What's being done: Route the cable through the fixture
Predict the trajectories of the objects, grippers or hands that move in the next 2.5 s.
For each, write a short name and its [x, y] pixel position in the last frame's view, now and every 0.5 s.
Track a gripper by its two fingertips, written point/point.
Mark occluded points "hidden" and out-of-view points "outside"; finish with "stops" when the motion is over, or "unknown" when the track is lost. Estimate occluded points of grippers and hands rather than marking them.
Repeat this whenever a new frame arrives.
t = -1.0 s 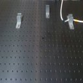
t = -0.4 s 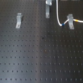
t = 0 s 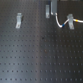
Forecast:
white cable: [59, 21] [57, 20] [54, 17] [54, 16] [54, 15] [53, 14]
robot gripper: outside outside [44, 2]/[44, 0] [43, 4]/[43, 2] [42, 7]/[42, 5] [40, 9]/[40, 7]

